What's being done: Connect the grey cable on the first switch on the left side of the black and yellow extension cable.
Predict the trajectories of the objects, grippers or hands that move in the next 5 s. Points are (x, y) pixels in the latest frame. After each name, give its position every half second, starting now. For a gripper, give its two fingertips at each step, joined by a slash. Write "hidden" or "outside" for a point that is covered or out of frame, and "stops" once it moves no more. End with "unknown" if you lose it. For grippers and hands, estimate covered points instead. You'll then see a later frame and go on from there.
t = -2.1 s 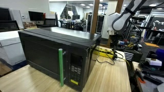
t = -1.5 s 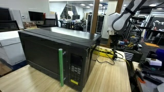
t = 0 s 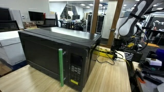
grey cable with plug: (106, 59) (106, 59) (106, 59) (106, 59) (106, 59) (106, 59) (107, 58) (110, 57) (113, 56) (115, 54) (114, 52)
black robot gripper: (111, 52)/(115, 54) (112, 52)/(116, 54) (113, 51)/(117, 53) (113, 51)/(116, 53) (113, 51)/(116, 53) (113, 52)/(115, 53) (114, 51)/(116, 52) (118, 48)/(119, 48) (121, 45)/(123, 44) (123, 43)/(124, 42) (120, 41)/(121, 41)

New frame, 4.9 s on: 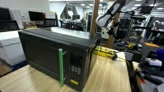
grey cable with plug: (114, 52) (114, 51) (113, 51) (112, 52) (110, 52) (108, 52) (107, 52) (107, 53) stops
black robot gripper: (120, 41)/(121, 41) (119, 41)/(120, 40) (118, 42)/(119, 41) (117, 43)/(118, 43) (114, 45)/(115, 44) (112, 45)/(113, 44) (111, 46)/(112, 45) (111, 47)/(112, 46) stops

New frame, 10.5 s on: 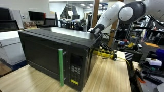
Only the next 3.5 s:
black robot gripper: (109, 51)/(111, 48) (107, 50)/(109, 48) (103, 46)/(106, 44) (100, 40)/(103, 39) (99, 36)/(103, 36) (106, 38)/(111, 38) (112, 39)/(118, 40) (117, 41)/(124, 41)

